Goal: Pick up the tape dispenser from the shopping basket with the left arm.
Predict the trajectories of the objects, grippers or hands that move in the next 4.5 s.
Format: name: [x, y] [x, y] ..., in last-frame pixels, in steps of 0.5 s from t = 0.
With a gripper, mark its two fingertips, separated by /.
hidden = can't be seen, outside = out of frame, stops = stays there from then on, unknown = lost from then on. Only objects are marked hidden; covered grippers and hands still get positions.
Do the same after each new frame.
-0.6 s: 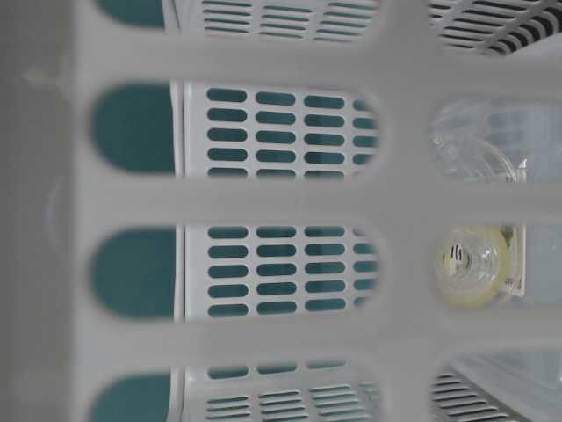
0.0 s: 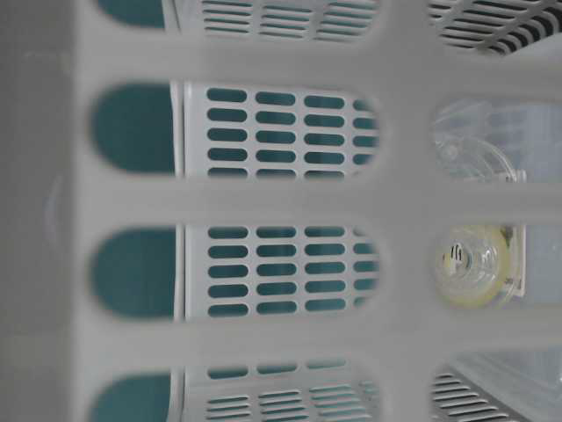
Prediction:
clear tape dispenser with yellowish tape: [472, 223] [472, 223] [472, 223] [323, 222] [133, 220] hidden hidden hidden hidden hidden
black robot gripper: outside outside [479, 267]/[467, 253] [328, 261]/[323, 250] [136, 253]/[140, 246] outside outside outside outside outside

